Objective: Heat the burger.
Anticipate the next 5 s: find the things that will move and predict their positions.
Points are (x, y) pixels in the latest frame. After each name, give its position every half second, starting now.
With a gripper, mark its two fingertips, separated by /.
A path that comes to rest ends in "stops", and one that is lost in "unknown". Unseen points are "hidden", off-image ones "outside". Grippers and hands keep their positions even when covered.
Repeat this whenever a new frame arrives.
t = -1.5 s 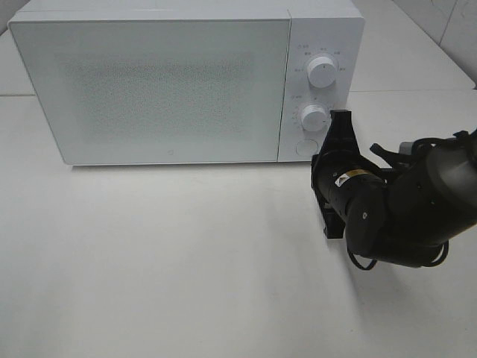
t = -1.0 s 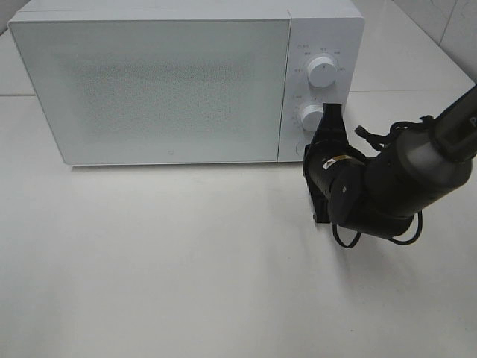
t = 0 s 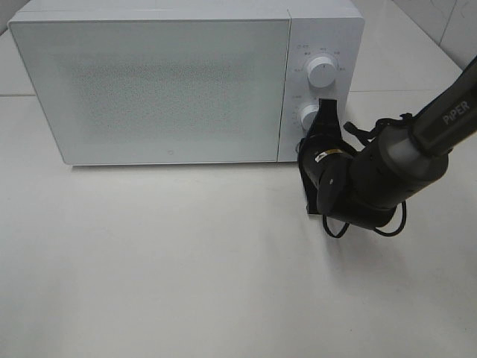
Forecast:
white microwave door: (158, 92) (146, 110) (134, 129) (117, 143) (96, 154) (76, 165) (72, 167) stops
right gripper: (306, 145)/(306, 150) (305, 145)/(305, 150) (304, 145)/(304, 150) (303, 145)/(304, 150) (304, 146)/(305, 151) (304, 146)/(306, 151) (287, 173)/(290, 179) (275, 199)/(279, 206) (305, 197)/(309, 204) (330, 193)/(333, 200) (309, 183)/(311, 189)

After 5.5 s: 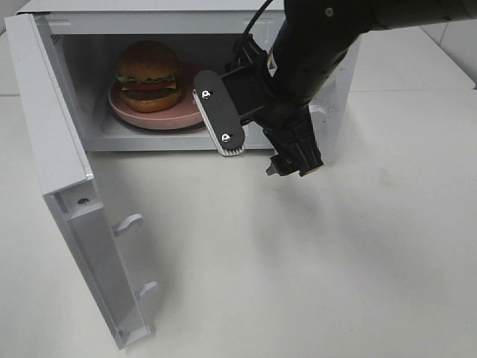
pink plate: (168, 95) (168, 95) (168, 95) (168, 95) (168, 95) (168, 95) (168, 96) (166, 98) (163, 101) (161, 103) (169, 104)
burger: (148, 77) (148, 77) (148, 77) (148, 77) (148, 77) (148, 77) (148, 77) (145, 79) (140, 83) (137, 87) (145, 88)
right gripper: (270, 164)/(269, 174) (232, 140)/(230, 156) (209, 129)/(209, 150) (195, 125)/(195, 152) (185, 122)/(185, 150) (177, 121)/(177, 147) (162, 121)/(157, 137) (152, 125)/(148, 135) (153, 131)/(150, 141) (158, 138)/(156, 147) (170, 143)/(171, 153)

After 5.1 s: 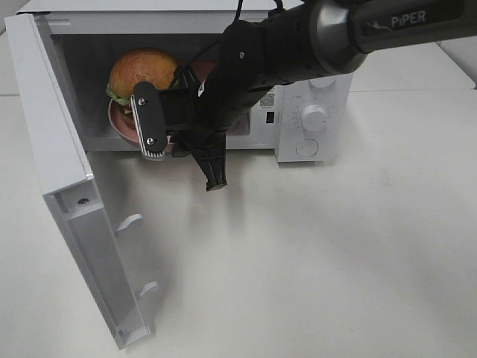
pink plate: (171, 104) (180, 110) (183, 127) (208, 144) (232, 161) (269, 180) (318, 196) (379, 195) (432, 186) (476, 190) (476, 209)
burger: (146, 88) (154, 92) (154, 113) (175, 128) (196, 144) (231, 158) (279, 168) (344, 165) (415, 156) (476, 155) hidden
right gripper: (173, 144)/(174, 154) (183, 153)/(184, 163) (192, 174)/(193, 184) (216, 198)/(217, 210) (240, 223)/(241, 236) (273, 247)/(276, 261) (317, 264)/(321, 280) (378, 254)/(379, 268) (420, 240)/(417, 255) (443, 223)/(434, 237) (454, 220)/(447, 234)

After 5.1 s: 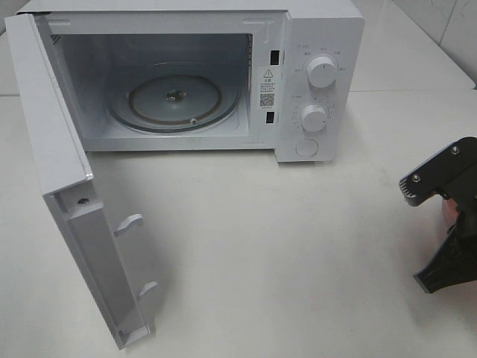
pink plate: (476, 213) (476, 224) (476, 236) (476, 242) stops
right gripper: (456, 220)/(449, 233) (453, 219)/(446, 243) (449, 218)/(442, 252) (446, 209)/(441, 253) (459, 194)/(460, 240) (476, 186)/(476, 227) outside outside outside outside outside

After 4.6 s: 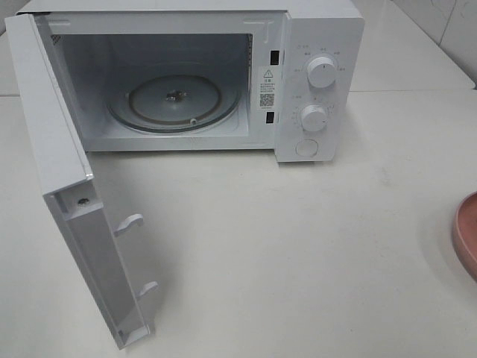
white microwave door: (72, 167) (72, 167) (72, 167) (72, 167) (72, 167) (72, 167) (82, 161) (107, 146) (133, 131) (149, 110) (156, 95)
left gripper: outside outside outside outside outside outside outside outside (119, 116)/(124, 119) (153, 101)/(158, 104) (197, 84)/(203, 86)

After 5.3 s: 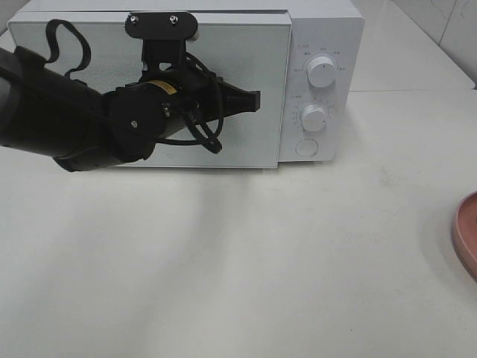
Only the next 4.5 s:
left gripper: (212, 81)/(218, 83) (215, 78)/(221, 80) (227, 78)/(233, 81) (265, 216)/(273, 219) (242, 274)/(248, 274) (108, 229)/(114, 230) (4, 185)/(10, 186) outside outside outside

